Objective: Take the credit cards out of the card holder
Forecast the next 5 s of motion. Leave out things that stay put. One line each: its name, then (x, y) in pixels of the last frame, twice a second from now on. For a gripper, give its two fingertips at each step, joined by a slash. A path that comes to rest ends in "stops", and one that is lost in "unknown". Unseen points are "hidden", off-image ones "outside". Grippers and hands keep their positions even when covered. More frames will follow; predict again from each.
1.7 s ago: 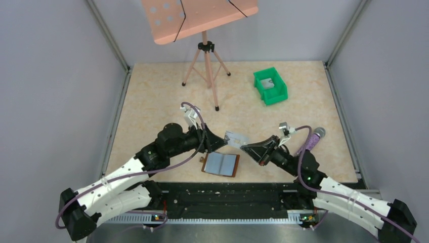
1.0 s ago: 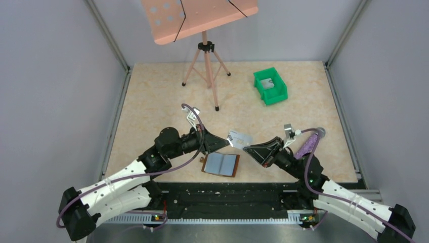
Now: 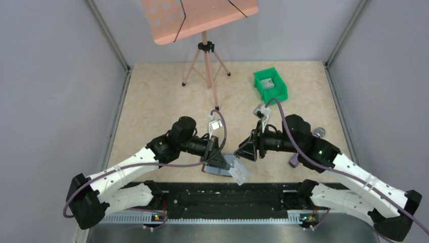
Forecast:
silver credit card: (239, 172) (240, 176) (237, 166) (236, 143) (236, 142) (233, 150) (231, 159) (231, 159) (232, 154) (242, 134) (264, 101)
robot's left gripper: (229, 168)/(229, 168) (230, 170)/(230, 170) (225, 155)/(231, 156) (232, 149)/(235, 149) (232, 152)/(232, 152) (226, 164)/(226, 164) (224, 168)/(224, 168) (225, 169)/(225, 169) (224, 163)/(227, 166) (215, 152)/(226, 159) (184, 126)/(203, 132)
robot's right gripper: (235, 152)/(239, 146) (232, 167)/(234, 163) (232, 151)/(232, 151) (237, 131)/(237, 131) (240, 137)/(247, 134) (240, 141)/(242, 137) (241, 154)/(241, 151) (241, 154)/(241, 154) (242, 153)/(242, 153) (254, 131)/(254, 131) (274, 97)/(274, 97)

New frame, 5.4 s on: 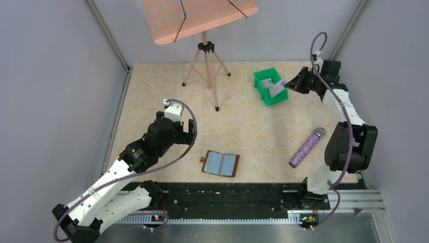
silver credit card: (278, 88) (278, 82) (269, 80) (267, 80) stops
robot's left gripper: (175, 125)/(195, 130) (168, 123)/(189, 127) (167, 124)/(188, 128) (165, 124)/(187, 128) (163, 124)/(185, 126) (174, 124)/(194, 128) (188, 131)/(206, 133) (194, 146)/(211, 145) (193, 151)/(209, 149) (199, 159)/(210, 158) (202, 162)/(210, 161)
robot's right gripper: (285, 86)/(285, 86) (285, 79)/(285, 79) (272, 79)/(272, 79) (270, 78)/(271, 78) (273, 65)/(277, 67) (261, 85)/(265, 86) (241, 124)/(248, 125) (230, 159)/(235, 159) (218, 167)/(222, 168) (227, 166)/(231, 166) (230, 164)/(234, 163)

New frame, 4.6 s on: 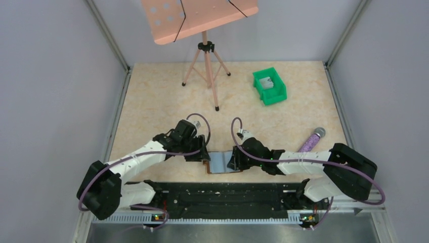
robot's left gripper: (201, 160)/(210, 159) (201, 163)/(211, 162) (205, 165)/(211, 163) (212, 159)/(213, 159) (212, 160)/(212, 160) (210, 161)/(211, 161) (210, 161)/(211, 161) (209, 162)/(210, 161) stops
robot's right gripper: (229, 165)/(233, 164) (230, 164)/(234, 163) (231, 164)/(234, 163) (229, 164)/(235, 162) (220, 160)/(228, 159) (218, 162)/(226, 160) (216, 162)/(226, 160) (218, 162)/(227, 160) (223, 160)/(230, 158) (229, 155)/(234, 154) (225, 153)/(231, 152)

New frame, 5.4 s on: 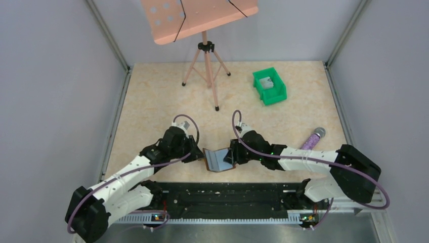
robot's left gripper: (202, 157)/(205, 156) (201, 158)/(205, 156) (194, 162)/(204, 158) (203, 153)/(207, 152) (205, 165)/(206, 165) (205, 165)/(205, 165) (207, 166)/(207, 166) (209, 163)/(209, 163) (209, 164)/(209, 164) (207, 165)/(209, 165) (202, 165)/(205, 164)
robot's right gripper: (224, 159)/(229, 158) (218, 160)/(222, 160) (222, 161)/(226, 161) (227, 160)/(231, 160) (219, 156)/(223, 156) (216, 162)/(220, 162) (220, 162)/(223, 162) (220, 162)/(224, 162) (220, 163)/(221, 163) (223, 163)/(225, 163) (210, 161)/(222, 157)

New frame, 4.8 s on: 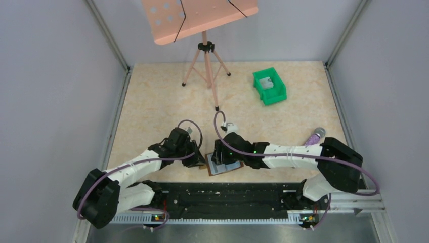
robot's left gripper: (203, 164)/(206, 163) (198, 167)/(201, 165) (197, 167)/(200, 166) (196, 168)/(199, 166) (197, 165)/(200, 163) (198, 160)/(201, 159) (206, 151)/(207, 150) (209, 155)/(209, 155) (210, 158)/(210, 158) (214, 157)/(214, 157) (218, 160)/(218, 160)

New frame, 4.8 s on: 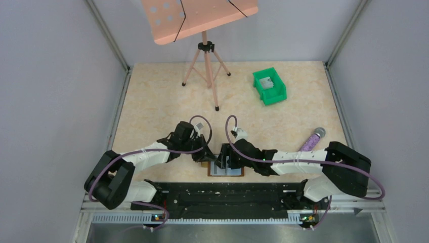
robot's left gripper: (217, 159)/(217, 159) (217, 158)/(217, 158) (207, 163)/(207, 163) (202, 166)/(202, 166) (202, 166)/(202, 166) (202, 167)/(202, 167) (201, 167)/(201, 167) (201, 168)/(201, 168) (200, 161)/(200, 161) (197, 163)/(199, 162) (196, 164)/(199, 163)

